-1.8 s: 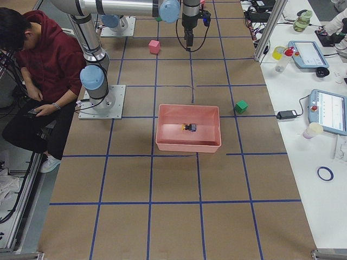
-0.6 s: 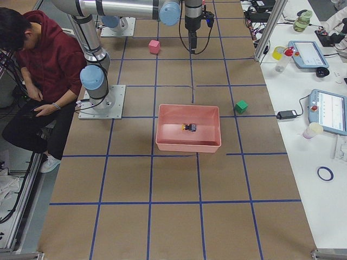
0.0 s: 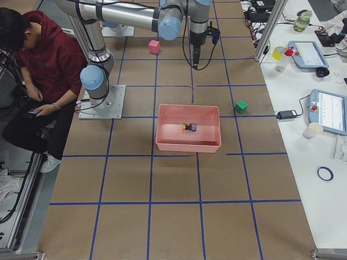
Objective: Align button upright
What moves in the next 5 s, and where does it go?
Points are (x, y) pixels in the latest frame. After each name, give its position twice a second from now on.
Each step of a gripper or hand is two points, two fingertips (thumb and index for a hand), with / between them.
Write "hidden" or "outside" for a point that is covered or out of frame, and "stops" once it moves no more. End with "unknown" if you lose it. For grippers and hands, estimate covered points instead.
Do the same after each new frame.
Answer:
yellow-capped push button: (189, 127) (189, 127) (189, 127) (189, 127) (189, 127) (189, 127) (190, 123) (198, 103) (202, 86) (203, 72) (203, 58)
robot's right gripper: (196, 58)/(195, 68) (195, 89)/(193, 101) (194, 108)/(192, 121) (193, 117)/(191, 130) (192, 120)/(190, 133) (190, 124)/(189, 131) (191, 119)/(190, 125) (199, 102)/(199, 107) (206, 75)/(206, 80) (206, 57)/(205, 62) (205, 52)/(204, 57)

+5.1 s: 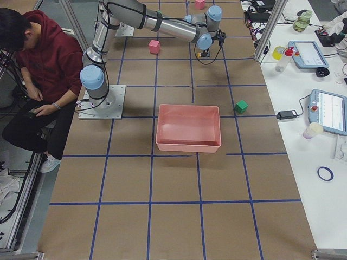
yellow-capped push button: (203, 55) (203, 55) (203, 55) (203, 55) (203, 55) (203, 55) (203, 55) (203, 55) (205, 53) (206, 50) (207, 47)
hand on the left: (42, 99)/(40, 101) (42, 99)/(40, 101) (42, 99)/(40, 101) (42, 98)/(39, 102) (41, 97)/(39, 103) (40, 96)/(39, 104) (40, 97)/(37, 105) (40, 98)/(36, 107) stops
robot's left gripper: outside outside outside/(179, 1) (179, 4)/(177, 11) (177, 17)/(176, 24) (183, 32)/(183, 38) (193, 43)/(194, 50) (199, 49)/(200, 56) (200, 52)/(201, 58) (201, 52)/(202, 55) (204, 45)/(204, 49)
robot's right gripper: (205, 52)/(204, 56) (205, 52)/(204, 56) (204, 52)/(204, 56) (204, 45)/(204, 54) (203, 48)/(204, 58) (201, 43)/(203, 54) (193, 38)/(195, 49) (192, 41)/(194, 51) stops

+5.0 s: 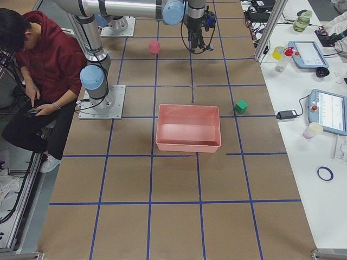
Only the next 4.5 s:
yellow-capped push button: (208, 47) (196, 48) (192, 48) (193, 50) (193, 52) (193, 54) stops
hand on the left: (39, 99)/(33, 106) (39, 99)/(34, 107) (40, 98)/(36, 104) (40, 97)/(38, 100) (41, 97)/(40, 100) stops
robot's left gripper: (204, 46)/(205, 49) (192, 43)/(194, 46) (189, 46)/(193, 47) (191, 48)/(196, 49) (189, 49)/(194, 50) (190, 49)/(196, 50) (191, 42)/(200, 44) (193, 25)/(200, 28) (186, 5)/(187, 12) outside

